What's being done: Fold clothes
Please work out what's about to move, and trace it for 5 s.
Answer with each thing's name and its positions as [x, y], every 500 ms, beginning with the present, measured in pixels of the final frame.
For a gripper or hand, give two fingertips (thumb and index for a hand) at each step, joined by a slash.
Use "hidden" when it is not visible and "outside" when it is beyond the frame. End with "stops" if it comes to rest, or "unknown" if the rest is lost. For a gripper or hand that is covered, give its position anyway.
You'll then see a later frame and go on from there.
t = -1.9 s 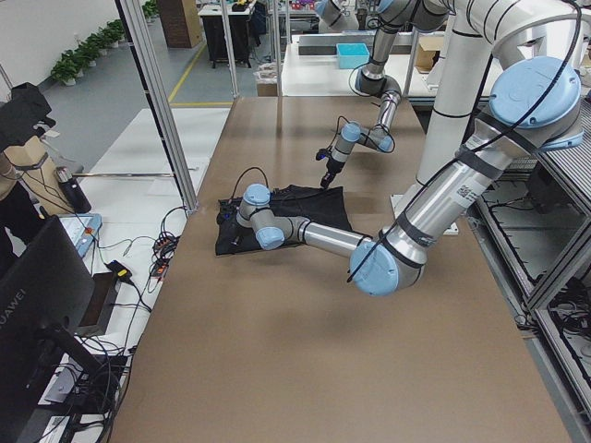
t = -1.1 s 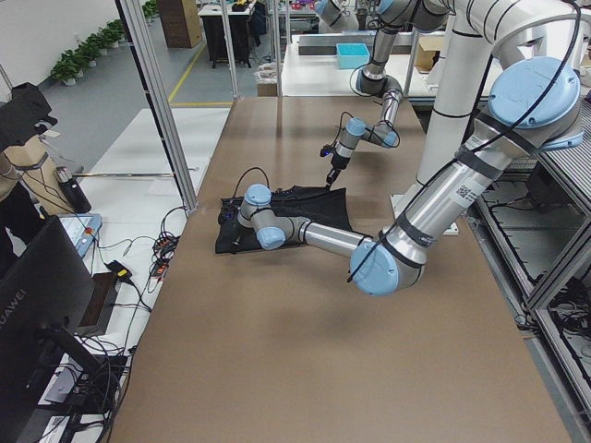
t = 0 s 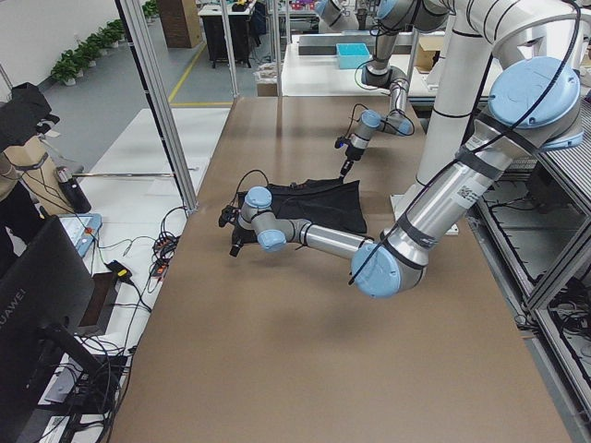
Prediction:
right gripper: [339, 180]/[341, 181] [334, 180]/[337, 182] [330, 182]/[333, 183] [324, 185]/[329, 186] [320, 187]/[326, 188] [319, 187]/[324, 187] [317, 186]/[322, 187] [315, 186]/[320, 187] [317, 188]/[321, 188] [319, 189]/[322, 189] [317, 185]/[320, 185]

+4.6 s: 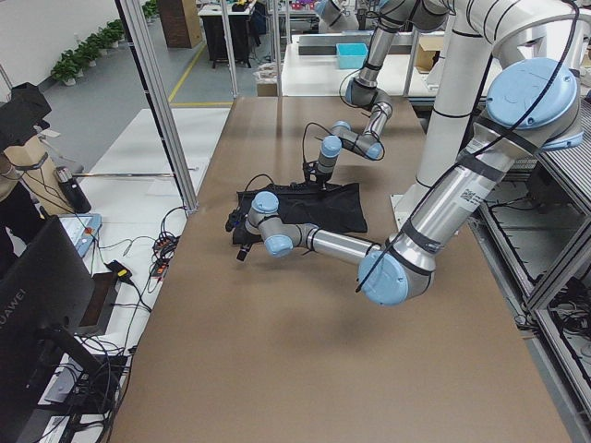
right gripper: [319, 189]/[322, 189] [316, 183]/[319, 183] [314, 177]/[319, 176] [319, 177]/[324, 176] [326, 180]/[331, 180] [331, 180]/[336, 180] [336, 178]/[340, 178] [340, 176]/[343, 176] [334, 176]/[337, 176] [322, 178]/[326, 178] [313, 178]/[317, 179]

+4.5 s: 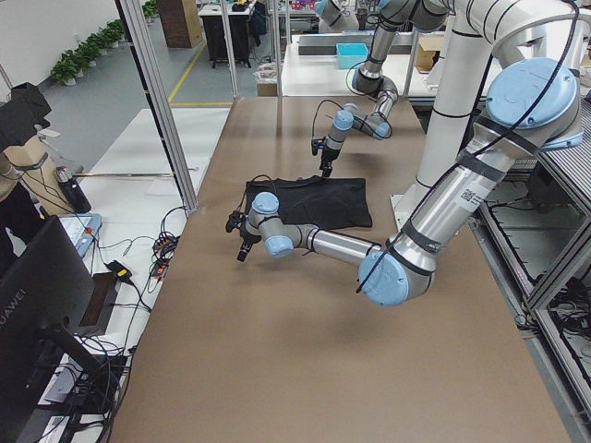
left gripper: [238, 260]/[242, 260] [238, 260]/[242, 260] [238, 260]/[242, 260] [238, 259]/[242, 259] [246, 254]/[250, 254] [255, 249]/[259, 249] [311, 245]/[306, 242] [336, 240]/[330, 236] [355, 235]/[350, 231] [366, 232]/[362, 228] [370, 232]/[366, 227]
right gripper: [322, 178]/[326, 178] [313, 178]/[317, 179] [304, 179]/[308, 179] [295, 179]/[299, 180] [304, 174]/[307, 175] [314, 169]/[317, 170] [318, 173]/[321, 174] stops

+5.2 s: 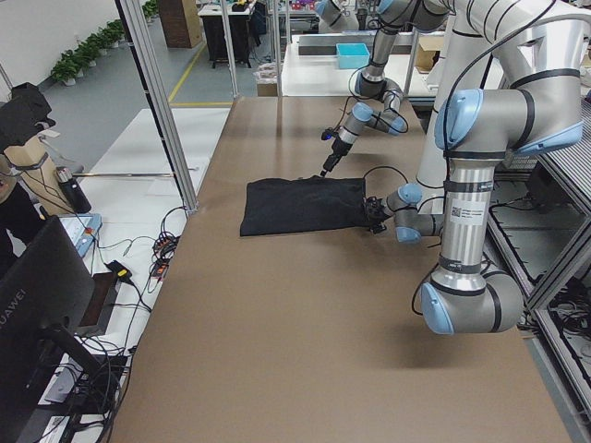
gray office chair: hidden hidden hidden hidden hidden hidden hidden [39, 152] [53, 146] [74, 137] [96, 127]
right gripper: [320, 175]/[323, 176] [320, 175]/[323, 176] [320, 175]/[323, 176] [325, 177]/[327, 178] [331, 179]/[335, 180] [337, 181]/[342, 183] [342, 183]/[347, 184] [343, 182]/[347, 183] [342, 181]/[346, 182] [340, 179]/[343, 180] [338, 178]/[341, 178]

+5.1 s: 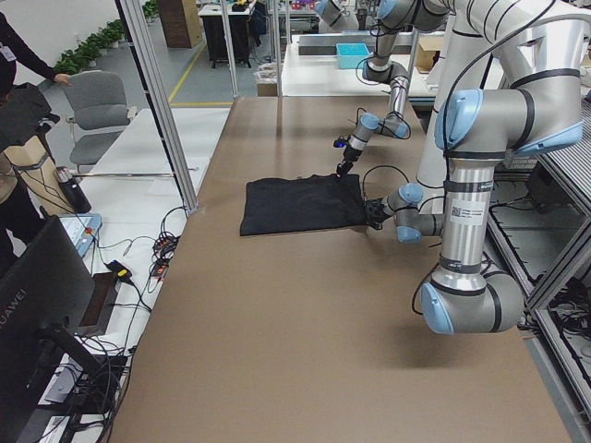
green-handled grabber rod: [129, 174] [129, 174] [129, 174] [129, 174] [129, 174] [129, 174] [128, 174] [128, 174] [128, 170] [129, 164] [130, 159]
left gripper: [368, 226]/[366, 224] [369, 213]/[367, 211] [353, 196]/[352, 194] [333, 190]/[333, 188] [306, 200]/[307, 198] [285, 209]/[287, 207] [282, 214]/[284, 211] [278, 219]/[281, 216] stops
right gripper: [338, 177]/[341, 178] [346, 171]/[349, 172] [344, 159]/[347, 160] [333, 155]/[336, 156] [310, 163]/[313, 164] [293, 169]/[295, 170] [292, 172]/[295, 173] [292, 174]/[295, 175] [285, 174]/[288, 175] [277, 173]/[280, 175] [269, 172]/[273, 174]
hand on the left: outside outside outside outside outside [101, 152]/[97, 157] [85, 158]/[79, 162] [68, 164]/[62, 168] [76, 158]/[72, 164] [87, 152]/[86, 158] [99, 145]/[99, 152]
hand on the right: [67, 84]/[73, 80] [53, 93]/[59, 91] [95, 103]/[104, 99] [124, 111]/[133, 107] [130, 113]/[138, 114] [135, 115]/[142, 119] [135, 115]/[142, 119] [136, 115]/[141, 119] [129, 122]/[133, 126] [121, 130]/[124, 134] [113, 137]/[115, 142]

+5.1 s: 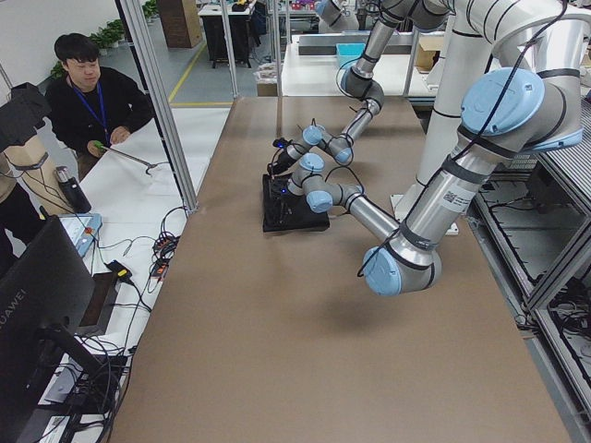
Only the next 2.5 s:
black garment: [295, 203] [286, 198] stops
green-handled grabber rod: [130, 158] [131, 153] [131, 152] [131, 154] [130, 155] [141, 147]
left gripper: [279, 222]/[282, 219] [280, 220]/[283, 216] [269, 251]/[272, 248] [249, 306]/[253, 305] [230, 361]/[234, 362] [244, 429]/[251, 429]
right gripper: [268, 172]/[272, 174] [254, 168]/[257, 171] [258, 153]/[261, 155] [274, 131]/[279, 132] [290, 109]/[296, 109] [301, 81]/[306, 82]
hand on the left: [101, 144]/[102, 151] [104, 143]/[104, 151] [104, 142]/[104, 150] [101, 141]/[103, 148] [98, 139]/[102, 147] [102, 126]/[106, 133]

